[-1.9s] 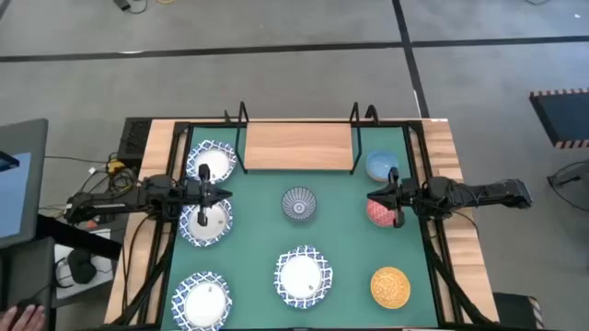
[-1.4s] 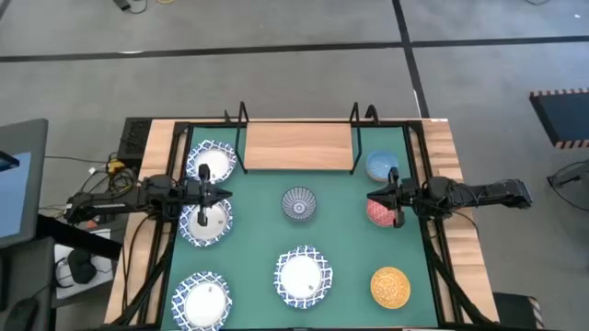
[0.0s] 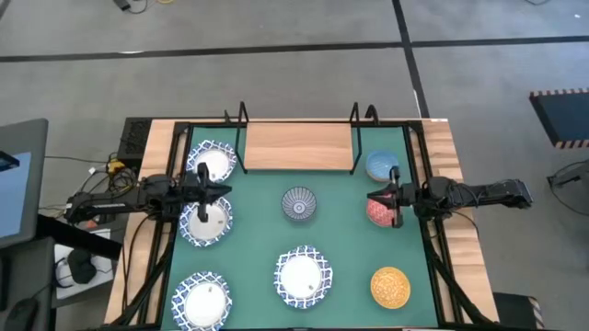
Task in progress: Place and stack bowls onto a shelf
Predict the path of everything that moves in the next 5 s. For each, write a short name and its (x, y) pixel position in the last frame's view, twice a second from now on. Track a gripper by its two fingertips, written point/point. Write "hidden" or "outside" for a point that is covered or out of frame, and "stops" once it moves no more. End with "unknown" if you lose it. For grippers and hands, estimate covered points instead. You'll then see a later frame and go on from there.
blue-patterned white plate: (211, 163) (211, 163) (211, 163) (211, 163) (211, 162) (212, 162) (212, 160) (207, 155) (201, 150) (230, 135) (266, 125)
robot's left gripper: (232, 189)/(232, 189) (227, 174)/(227, 175) (205, 150)/(216, 152) (207, 134)/(218, 138) (200, 138)/(211, 143) (203, 139)/(210, 143) (207, 147)/(214, 150) (207, 152)/(211, 154) (194, 136)/(194, 136) (204, 85)/(204, 85) (256, 105)/(256, 105)
robot's right gripper: (367, 197)/(367, 195) (369, 181)/(369, 179) (361, 175)/(364, 171) (358, 171)/(363, 165) stops

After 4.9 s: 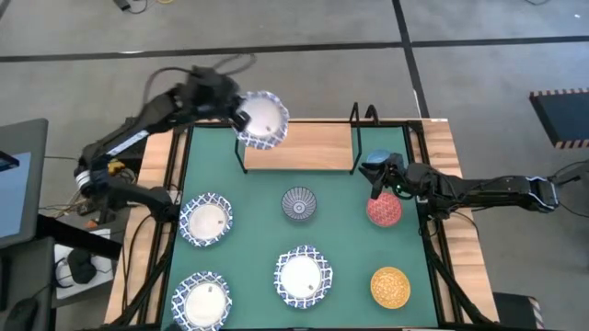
blue-patterned white plate: (260, 120) (283, 136) (294, 139) (307, 143) (319, 147) (323, 137) (326, 135) (325, 137) stops
robot's left gripper: (246, 100)/(246, 100) (271, 116)/(271, 116) (286, 117)/(286, 118) (311, 123)/(311, 123) (313, 126)/(313, 127) (292, 125)/(296, 133) (279, 130)/(284, 140) (259, 132)/(265, 141) (237, 146)/(243, 154) (214, 179)/(221, 187) (207, 190)/(211, 197)
robot's right gripper: (358, 168)/(361, 165) (358, 170)/(361, 166) (355, 170)/(357, 166) (345, 163)/(351, 150) (334, 151)/(339, 144) (339, 119)/(340, 119) (334, 121)/(335, 121) (333, 123)/(337, 118) (327, 122)/(333, 114) (313, 169)/(315, 158) (305, 178)/(306, 168)

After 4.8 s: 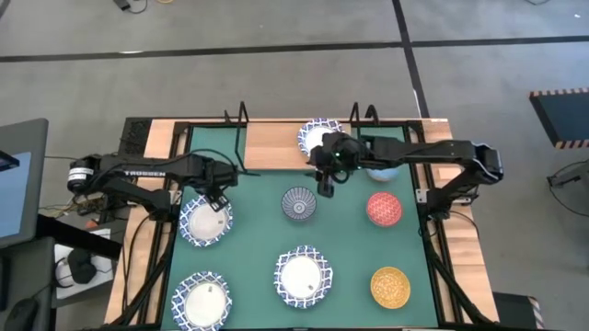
blue-patterned white plate: (205, 219) (205, 219) (213, 219) (224, 218) (226, 217) (227, 219) (255, 200) (274, 178) (292, 151) (310, 139) (324, 133)
robot's left gripper: (209, 185)/(214, 193) (203, 193)/(207, 200) (215, 196)/(215, 196) (225, 192)/(225, 192) (222, 194)/(224, 199) (221, 196)/(221, 196) (243, 177)/(243, 177) (259, 162)/(259, 162) (266, 155)/(267, 156) (261, 149)/(267, 158) (268, 151)/(274, 162)
robot's right gripper: (306, 176)/(307, 165) (304, 177)/(305, 166) (307, 179)/(308, 169) (308, 179)/(309, 170) (308, 190)/(309, 180) (305, 191)/(305, 181) (295, 184)/(296, 172) (291, 176)/(293, 161) (303, 139)/(303, 139) (336, 112)/(337, 112) (333, 122)/(334, 122)

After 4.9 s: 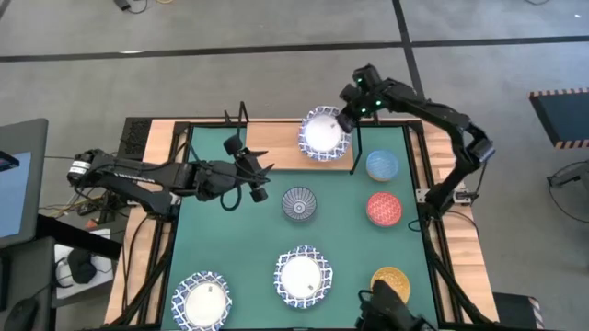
blue-patterned white plate: (202, 303) (202, 303) (202, 303) (202, 303) (202, 303) (202, 303) (214, 294) (236, 260) (259, 220) (272, 194) (273, 188)
robot's left gripper: (268, 151)/(274, 162) (267, 152)/(273, 163) (259, 166)/(262, 177) (247, 202)/(248, 213) (226, 247)/(224, 257) (216, 266)/(214, 276) (216, 275)/(216, 276) (237, 236)/(237, 236) (244, 204)/(244, 204) (257, 177)/(257, 177) (258, 174)/(258, 174)
robot's right gripper: (336, 119)/(337, 119) (330, 121)/(333, 118) (325, 121)/(330, 114) (314, 160)/(316, 149) (319, 190)/(320, 178) (317, 186)/(318, 174) (316, 182)/(317, 170) (317, 183)/(319, 172) (308, 188)/(310, 177) (325, 163)/(329, 150) (327, 155)/(331, 141)

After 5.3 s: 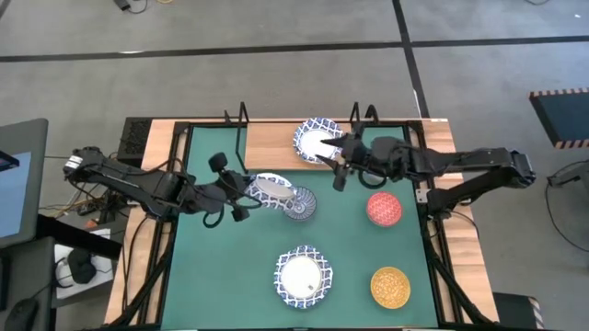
blue-patterned white plate: (271, 191) (273, 180) (276, 169) (277, 158) (280, 162) (279, 162) (278, 162) (281, 160) (295, 150) (313, 133) (322, 132)
robot's left gripper: (255, 177)/(255, 177) (252, 170)/(252, 170) (255, 160)/(255, 160) (256, 150)/(256, 150) (260, 152)/(260, 152) (260, 153)/(260, 153) (260, 156)/(260, 156) (261, 154)/(261, 154) (268, 150)/(271, 153) (268, 144)/(274, 151) (273, 148)/(278, 156)
robot's right gripper: (316, 155)/(321, 142) (306, 151)/(311, 139) (303, 156)/(308, 143) (303, 156)/(307, 142) (304, 156)/(309, 144) (306, 150)/(308, 145) (304, 158)/(307, 150) (299, 156)/(305, 142) (305, 139)/(306, 138) (329, 118)/(329, 117) (339, 118)/(339, 118)

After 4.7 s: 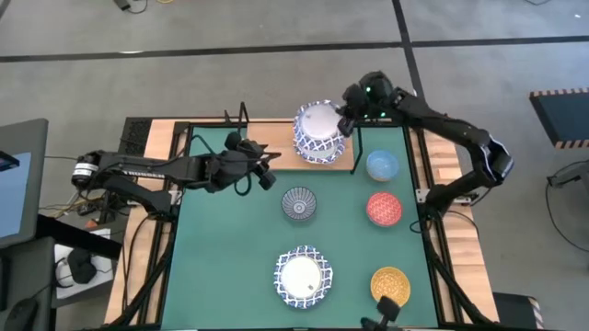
blue-patterned white plate: (321, 126) (322, 136) (320, 142) stops
robot's left gripper: (269, 146)/(275, 153) (274, 149)/(279, 156) (275, 149)/(280, 157) (279, 179)/(280, 188) (289, 235)/(288, 241) (294, 246)/(293, 254) (291, 253)/(290, 260) (288, 258)/(288, 260) (289, 255)/(289, 255) (288, 243)/(288, 243) (287, 248)/(287, 249)
robot's right gripper: (336, 113)/(336, 113) (336, 125)/(336, 124) (335, 122)/(341, 116) (324, 166)/(327, 159) (326, 195)/(329, 186) (329, 199)/(333, 191) stops

